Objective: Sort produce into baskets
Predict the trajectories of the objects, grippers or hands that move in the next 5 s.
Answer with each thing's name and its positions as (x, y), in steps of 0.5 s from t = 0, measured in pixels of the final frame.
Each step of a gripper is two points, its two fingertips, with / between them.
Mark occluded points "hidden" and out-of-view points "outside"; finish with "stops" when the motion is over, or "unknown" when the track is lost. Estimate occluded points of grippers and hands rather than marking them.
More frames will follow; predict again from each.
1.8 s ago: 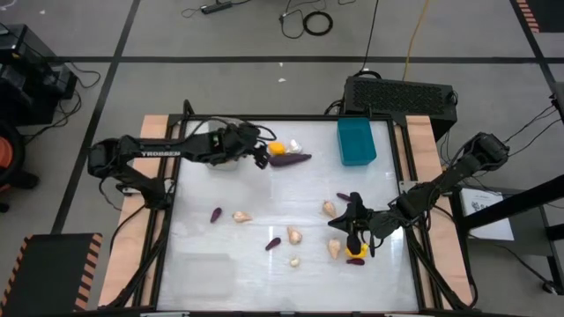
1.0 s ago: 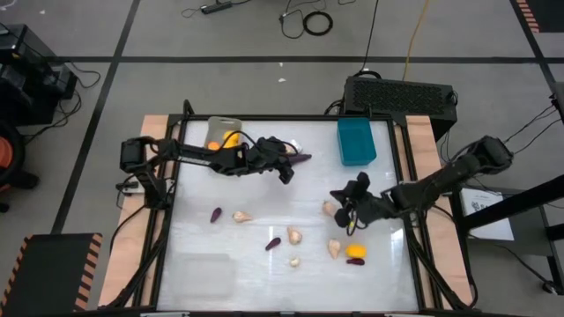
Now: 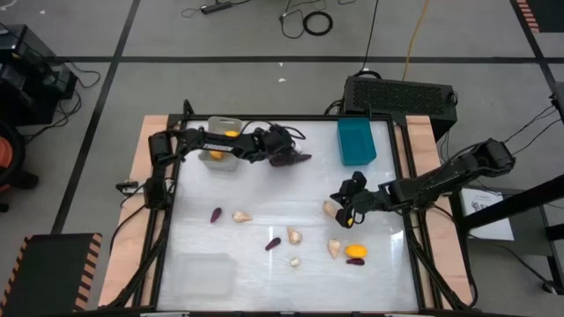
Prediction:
robot's left gripper: (278, 139)/(289, 146) (275, 142)/(285, 149) (274, 145)/(282, 153) (275, 143)/(282, 149) (273, 134)/(277, 139) (273, 141)/(278, 152) (277, 145)/(280, 156) (274, 147)/(278, 158) (273, 148)/(276, 159) (276, 144)/(279, 155) (275, 145)/(279, 155)
robot's right gripper: (330, 196)/(330, 196) (332, 197)/(332, 197) (332, 197)/(332, 197) (332, 203)/(332, 203) (332, 205)/(332, 205) stops

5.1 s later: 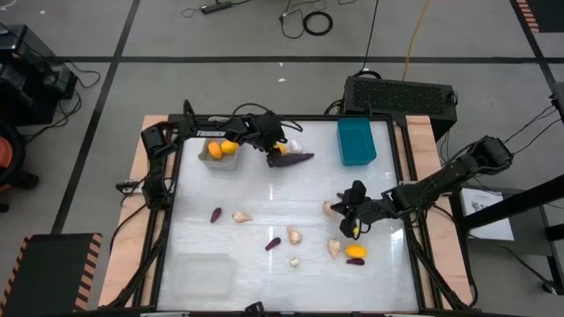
yellow lemon: (279, 149) (281, 149) (279, 149) (263, 144) (247, 139) (232, 135) (227, 138) (223, 141) stops
robot's left gripper: (275, 146)/(280, 155) (278, 149)/(281, 156) (277, 146)/(280, 152) (264, 134)/(268, 140) (223, 130)/(230, 135) (219, 133)/(230, 139) (249, 138)/(258, 147) (297, 210)/(297, 225) (347, 237)/(346, 254) (359, 238)/(358, 253) (359, 247)/(356, 262)
robot's right gripper: (331, 207)/(331, 207) (331, 207)/(331, 207) (331, 208)/(331, 208) (330, 210)/(330, 210) (327, 214)/(327, 214) (325, 219)/(325, 219) (323, 232)/(323, 232) (342, 265)/(342, 265) (357, 270)/(357, 270) (359, 267)/(359, 267) (356, 262)/(356, 262)

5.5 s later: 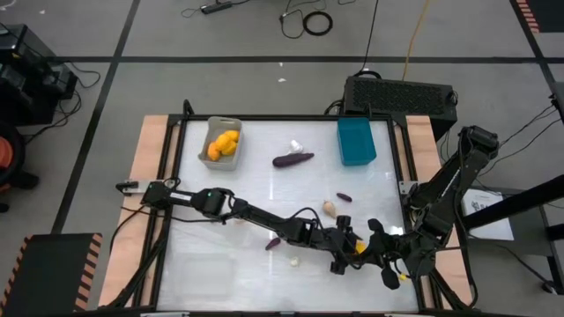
yellow lemon: (359, 248) (357, 250) (357, 250) (353, 234) hidden hidden hidden hidden (227, 158) hidden hidden
robot's left gripper: (363, 240)/(361, 255) (357, 243)/(355, 257) (357, 244)/(355, 254) (351, 226)/(349, 237) (279, 166)/(280, 176) (224, 142)/(229, 150) (220, 150)/(226, 157) (222, 148)/(230, 162) (247, 142)/(255, 157) (267, 153)/(270, 170) (244, 165)/(247, 182)
robot's right gripper: (355, 261)/(355, 261) (355, 261)/(355, 261) (355, 261)/(355, 261) (355, 261)/(355, 261) (347, 236)/(347, 236) (343, 240)/(343, 240) (341, 239)/(341, 239) (341, 239)/(341, 239) (340, 236)/(340, 236) (331, 231)/(331, 231) (308, 232)/(308, 232)

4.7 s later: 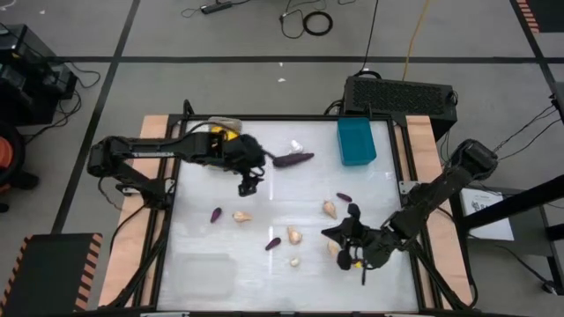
robot's left gripper: (260, 162)/(262, 179) (242, 162)/(244, 179) (239, 177)/(236, 195) (240, 178)/(236, 196) (240, 172)/(240, 189) (240, 172)/(240, 190) (241, 174)/(240, 192) stops
robot's right gripper: (322, 232)/(322, 232) (299, 230)/(299, 230) (302, 207)/(303, 207) (292, 215)/(296, 210) (281, 223)/(286, 216) (286, 230)/(291, 223) (284, 232)/(295, 222) (286, 235)/(297, 226) (290, 232)/(294, 228) (290, 220)/(293, 217) (297, 177)/(300, 174)

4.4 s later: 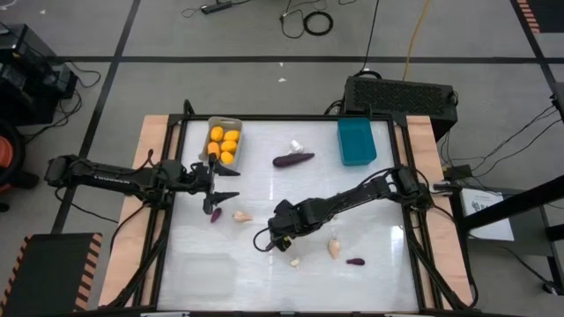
beige garlic bulb: (293, 233) hidden hidden hidden (356, 127) (355, 129) (357, 129) hidden (357, 129) stops
robot's right gripper: (289, 226)/(292, 224) (295, 187)/(298, 184) (308, 145)/(311, 142) (336, 120)/(339, 117) (351, 121)/(356, 118) (347, 125)/(356, 120) (313, 123)/(322, 119) (282, 125)/(290, 120) (280, 131)/(288, 127) (281, 136)/(293, 131) (284, 144)/(300, 137)

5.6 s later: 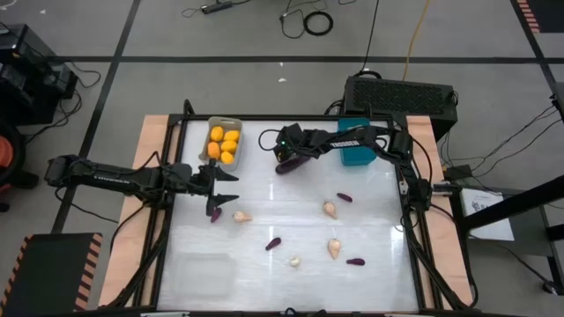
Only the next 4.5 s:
white garlic bulb: hidden hidden (342, 129) (353, 139) (359, 149) stops
robot's right gripper: (287, 147)/(299, 141) (289, 141)/(296, 137) (329, 125)/(337, 121) (355, 134)/(364, 130) (358, 136)/(371, 128) (343, 157)/(355, 147) (328, 215)/(343, 207) (327, 244)/(342, 239) stops

